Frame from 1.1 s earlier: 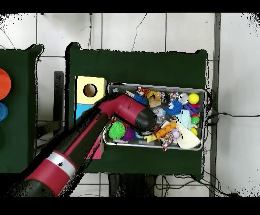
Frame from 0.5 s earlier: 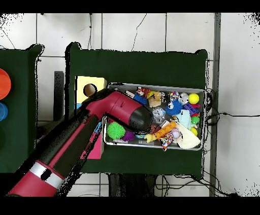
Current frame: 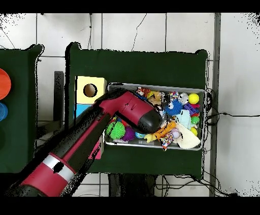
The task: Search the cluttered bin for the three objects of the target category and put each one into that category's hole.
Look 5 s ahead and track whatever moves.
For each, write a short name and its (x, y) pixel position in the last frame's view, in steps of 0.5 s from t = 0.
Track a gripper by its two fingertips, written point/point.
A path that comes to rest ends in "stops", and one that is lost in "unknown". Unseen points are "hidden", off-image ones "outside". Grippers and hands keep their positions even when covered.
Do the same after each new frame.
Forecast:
robot gripper: (143, 120)/(154, 121) (147, 119)/(158, 120) (147, 118)/(158, 120) (146, 118)/(157, 119) (144, 118)/(155, 120) (144, 120)/(155, 121) (145, 122)/(156, 123) (146, 123)/(156, 124) (148, 123)/(154, 124) stops

